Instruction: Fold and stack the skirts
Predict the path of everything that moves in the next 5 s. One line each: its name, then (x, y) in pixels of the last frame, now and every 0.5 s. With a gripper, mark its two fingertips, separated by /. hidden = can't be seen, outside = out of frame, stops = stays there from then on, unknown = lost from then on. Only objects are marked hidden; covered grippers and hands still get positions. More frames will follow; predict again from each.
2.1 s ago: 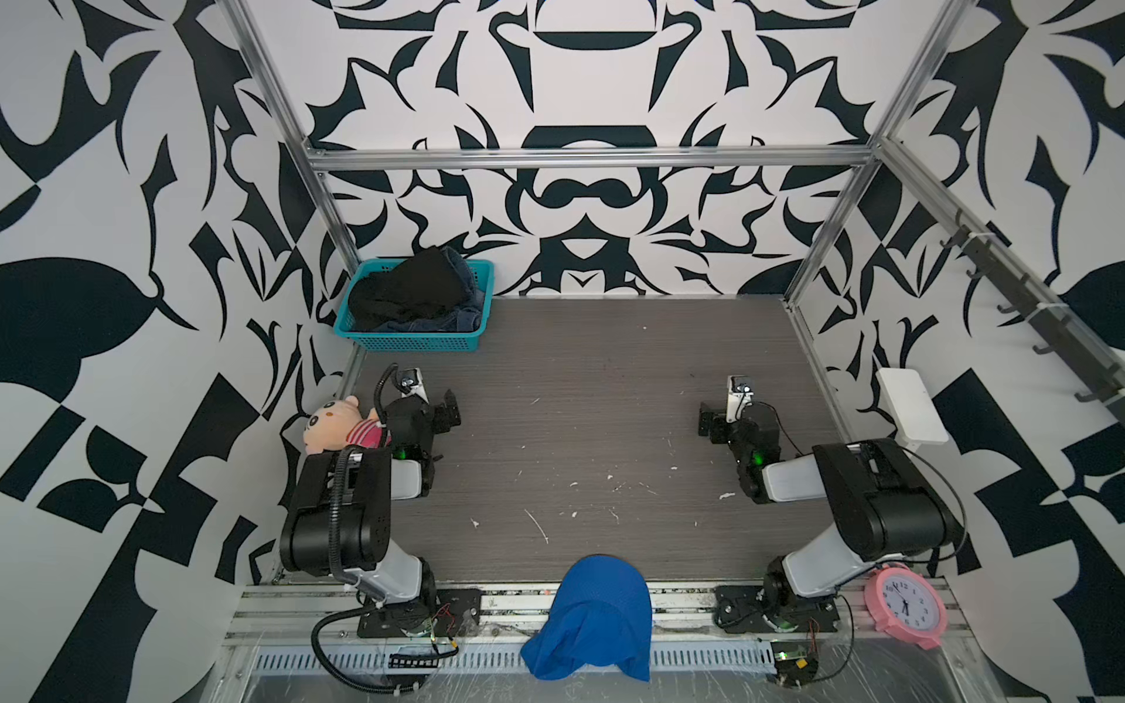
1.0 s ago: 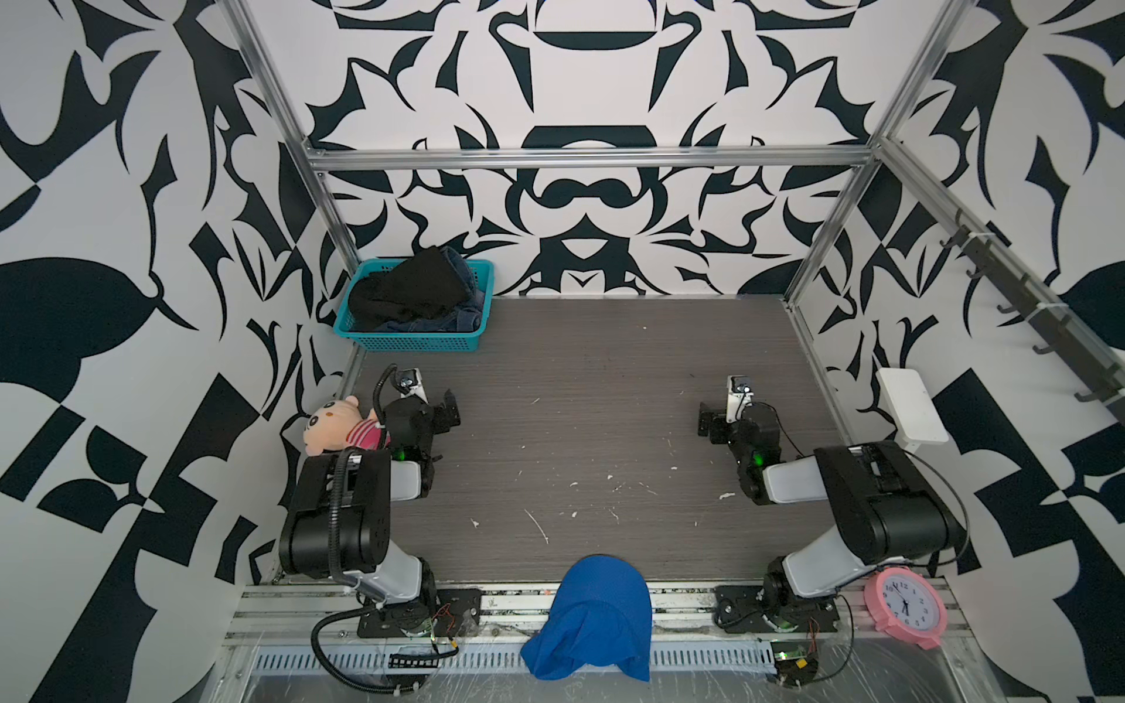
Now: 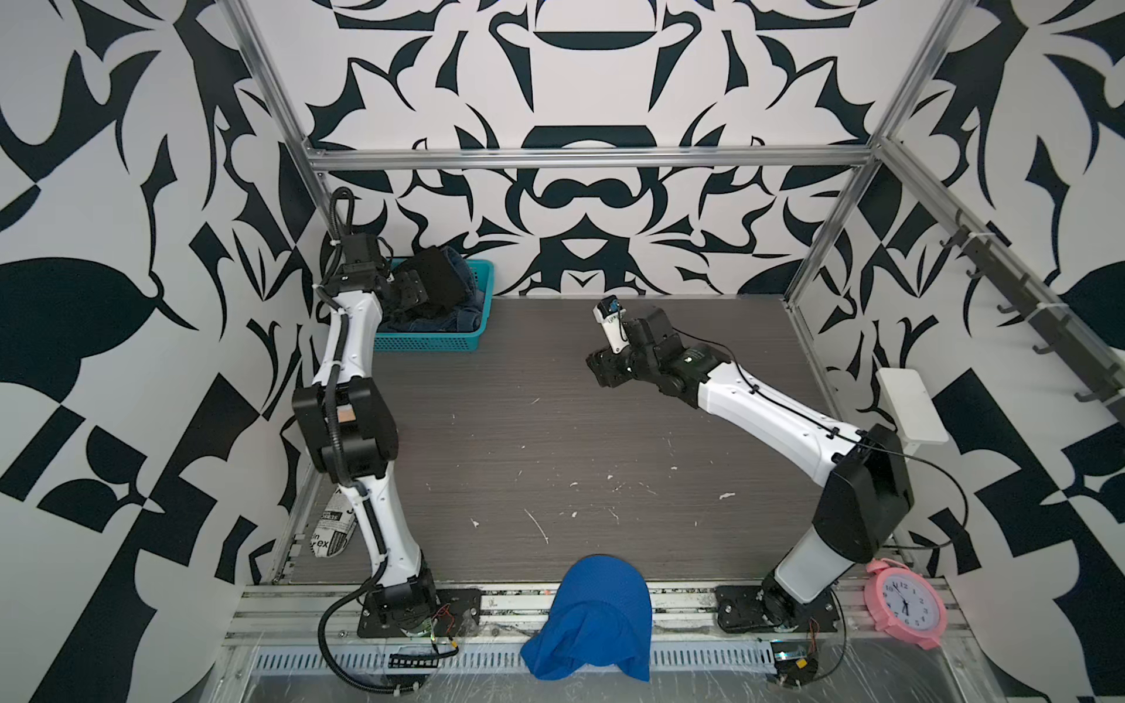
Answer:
black skirt: (406, 286) (406, 286) (406, 286) (407, 286) (432, 274) (487, 248) (531, 297) (564, 389) (562, 374) (568, 380) (577, 373)
left gripper: (413, 272)/(424, 299) (420, 278)/(430, 301) (427, 285)/(437, 304) (431, 278)/(440, 292) (442, 243)/(447, 250) (465, 191)/(472, 198) (515, 232)/(522, 239) (578, 328)/(584, 335) (580, 311)/(585, 318) (596, 316)/(601, 323) (589, 320)/(594, 327)
right gripper: (589, 359)/(601, 383) (594, 363)/(607, 389) (598, 368)/(612, 394) (600, 371)/(615, 397) (597, 370)/(613, 397) (595, 368)/(612, 396) (615, 372)/(631, 402) (644, 381)/(659, 414) (608, 404)/(631, 432) (608, 399)/(629, 427) (612, 387)/(624, 415)

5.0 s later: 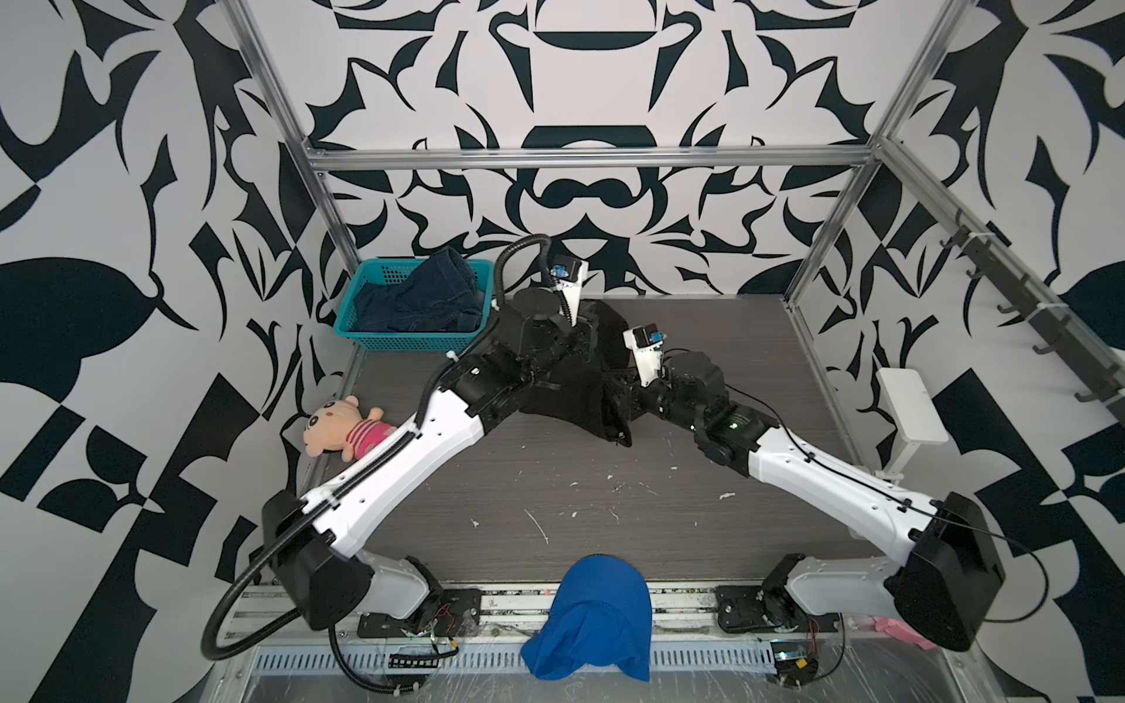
black skirt: (577, 373) (512, 378) (589, 432) (605, 431) (605, 431) (606, 429) (599, 428) (577, 429) stops
left gripper: (589, 320)/(594, 327) (527, 329)/(533, 337) (650, 332)/(656, 339) (576, 354)/(566, 387) (544, 425)/(543, 454) (543, 436)/(544, 460) (530, 424)/(531, 443) (516, 419)/(517, 443) (509, 456)/(514, 483) (508, 493)/(515, 513) (506, 497)/(511, 510)
right gripper: (612, 387)/(624, 415) (557, 364)/(561, 373) (670, 399)/(672, 411) (693, 408)/(702, 432) (688, 398)/(696, 422) (681, 378)/(686, 400) (676, 383)/(687, 401) (662, 403)/(677, 420) (663, 430)/(670, 448) (664, 443)/(662, 462) (662, 445)/(659, 460)

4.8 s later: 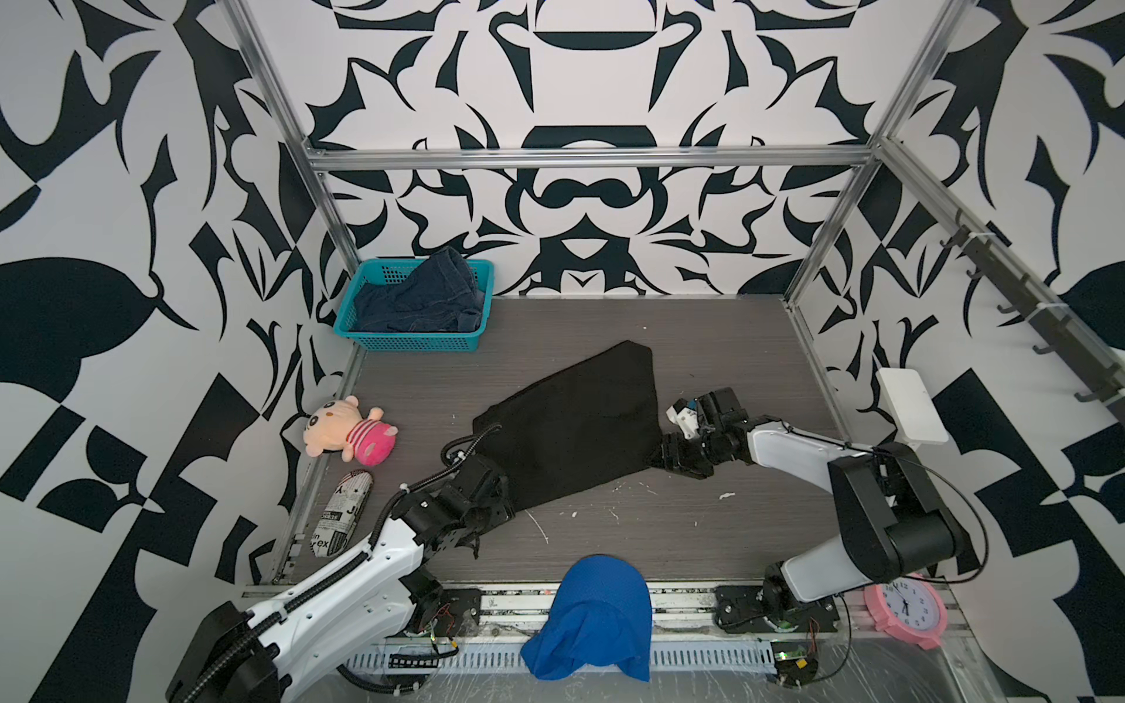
black skirt: (577, 429) (575, 423) (586, 406) (585, 397) (590, 395) (588, 395) (595, 407) stops
left gripper: (506, 497)/(512, 513) (506, 496)/(510, 504) (501, 431)/(504, 441) (468, 361)/(472, 372) (459, 348)/(464, 359) (449, 334)/(453, 345) (460, 317)/(464, 329) (495, 319)/(497, 338) (522, 361)/(523, 385) (531, 431)/(535, 458) (536, 476)/(546, 501)
right gripper: (661, 446)/(657, 464) (664, 443)/(662, 454) (674, 406)/(673, 415) (692, 351)/(692, 360) (710, 357)/(710, 364) (719, 365)/(719, 372) (721, 351)/(721, 360) (676, 340)/(679, 359) (684, 372)/(686, 396) (698, 411)/(700, 438) (701, 430)/(703, 456)

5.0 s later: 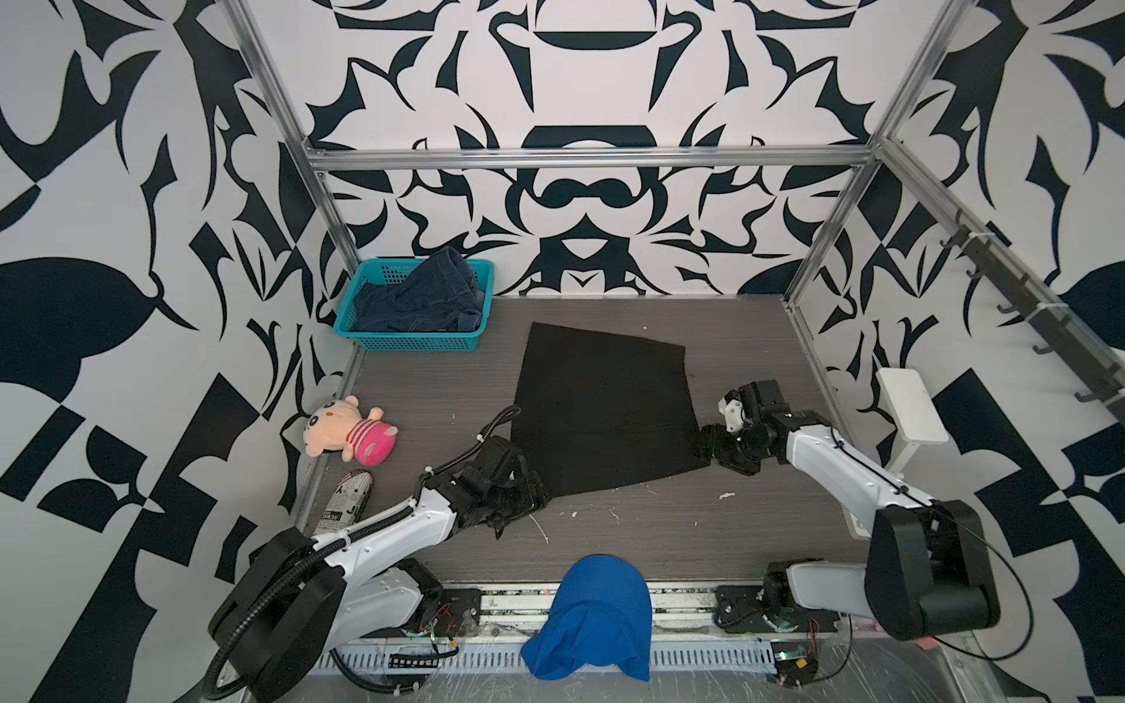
black skirt: (603, 411) (603, 411) (603, 411) (603, 411) (602, 412) (600, 412) (598, 413) (598, 416) (603, 437) (602, 413) (599, 414)
left gripper: (536, 478)/(547, 503) (534, 475)/(542, 500) (532, 475)/(539, 500) (528, 485)/(534, 504) (525, 493)/(528, 502) (522, 492)/(526, 501) (520, 490)/(523, 499) (515, 486)/(519, 495) (518, 492)/(520, 501) (515, 420)/(517, 429) (509, 391)/(511, 399)
right gripper: (701, 431)/(703, 457) (697, 428)/(700, 455) (693, 429)/(697, 454) (696, 435)/(699, 458) (696, 446)/(697, 462) (695, 453)/(696, 465) (695, 459)/(695, 468) (699, 462)/(699, 471) (708, 476)/(708, 485) (705, 424)/(705, 433) (702, 411)/(702, 419)

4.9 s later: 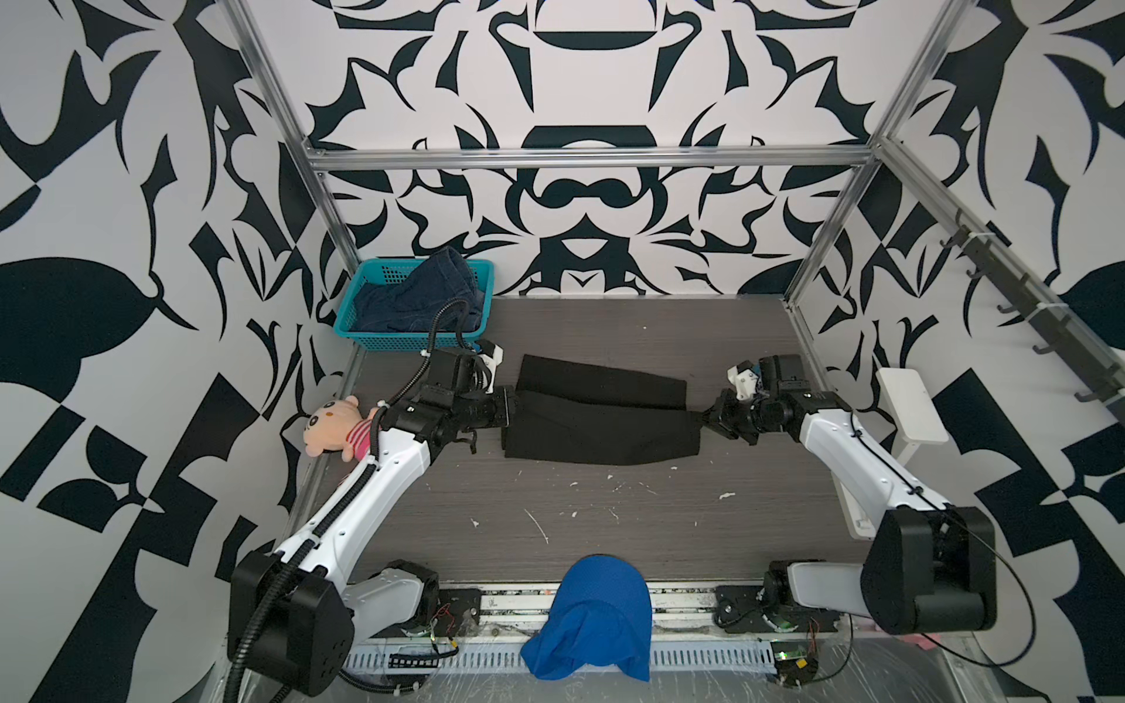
black skirt: (599, 415) (598, 412) (597, 406) (596, 400) (596, 394) stops
left gripper: (510, 394)/(512, 402) (507, 378)/(508, 387) (511, 365)/(512, 373) (517, 352)/(517, 360) (522, 339)/(522, 348) (520, 332)/(519, 349) (526, 323)/(526, 345) (541, 340)/(541, 360) (542, 350)/(542, 368) (538, 347)/(538, 366) (555, 344)/(555, 365)
right gripper: (703, 413)/(703, 422) (697, 401)/(697, 408) (693, 391)/(693, 398) (690, 381)/(690, 390) (687, 373)/(687, 381) (688, 363)/(696, 376) (689, 355)/(700, 373) (683, 373)/(687, 396) (670, 377)/(673, 397) stops

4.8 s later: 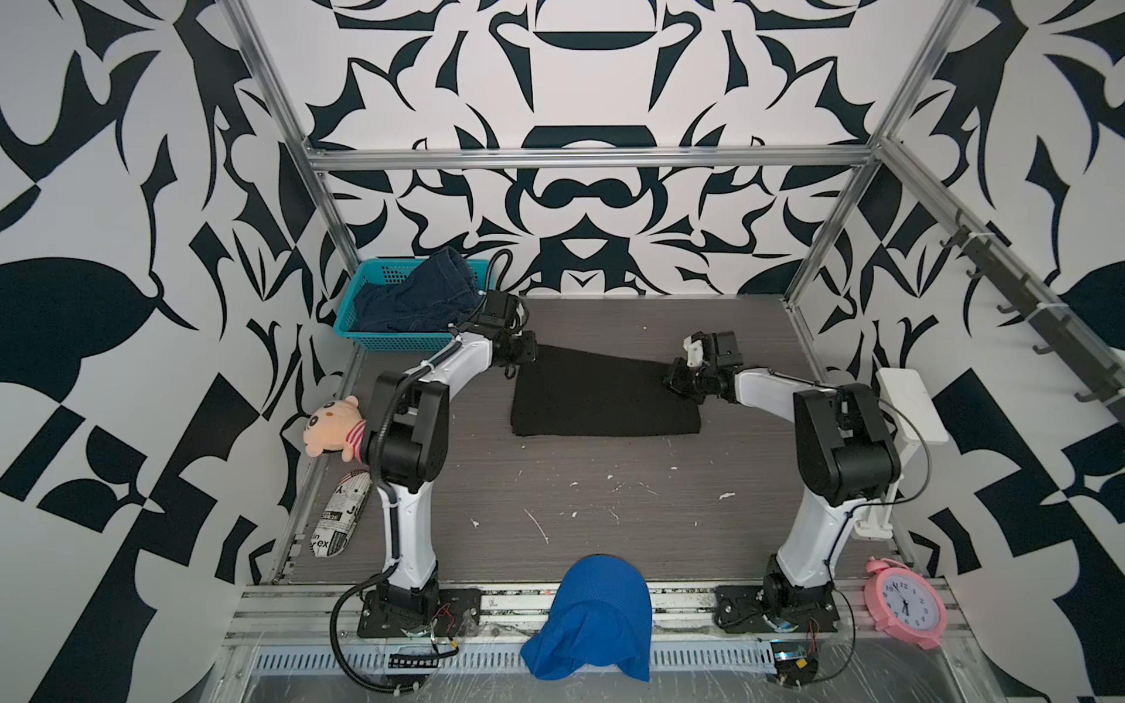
left gripper: (534, 339)/(534, 360) (580, 349)/(578, 371) (625, 359)/(621, 382) (659, 368)/(653, 393) (662, 371)/(655, 396) (660, 372)/(653, 398) (651, 377)/(645, 403) (637, 385)/(632, 411) (625, 393)/(622, 417) (622, 395)/(619, 420) (614, 390)/(611, 415)
right gripper: (668, 371)/(672, 392) (677, 375)/(682, 397) (686, 379)/(693, 403) (690, 381)/(700, 406) (687, 386)/(698, 407) (684, 392)/(694, 406) (687, 393)/(693, 403) (692, 393)/(697, 402) (693, 388)/(696, 396) (675, 369)/(677, 378) (655, 364)/(657, 373)

